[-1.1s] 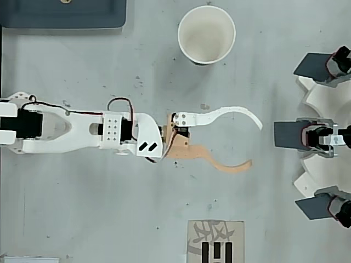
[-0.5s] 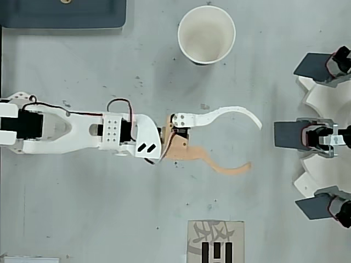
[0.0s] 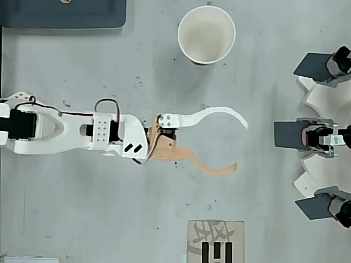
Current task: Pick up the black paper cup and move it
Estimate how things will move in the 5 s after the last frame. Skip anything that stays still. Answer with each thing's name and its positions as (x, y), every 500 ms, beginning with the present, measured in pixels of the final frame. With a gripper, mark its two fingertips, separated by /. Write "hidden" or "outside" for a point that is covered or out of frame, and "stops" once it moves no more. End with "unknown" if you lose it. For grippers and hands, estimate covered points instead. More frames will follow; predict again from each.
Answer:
gripper: (224, 145)/(225, 132) (201, 145)/(203, 121) (176, 143)/(177, 109) (162, 123)/(158, 86) (161, 95)/(150, 54) (167, 86)/(157, 45) (185, 69)/(172, 29) (200, 62)/(186, 22) (209, 50)/(193, 11) (211, 43)/(198, 14) (211, 43)/(204, 26)

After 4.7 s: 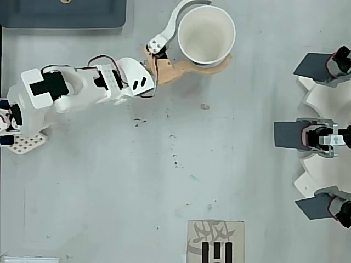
black paper cup with white interior: (206, 36) (207, 38) (207, 39) (208, 50) (197, 67) (180, 83) (169, 105) (165, 126) (185, 136) (212, 140) (229, 141)
gripper: (211, 43)/(201, 20) (211, 43)/(206, 30) (211, 44)/(208, 37) (215, 52)/(213, 46) (204, 71)/(202, 64) (186, 85)/(185, 79) (172, 105)/(172, 99) (169, 128)/(169, 122) (189, 137)/(189, 131) (214, 141)/(214, 134) (233, 142)/(234, 136)

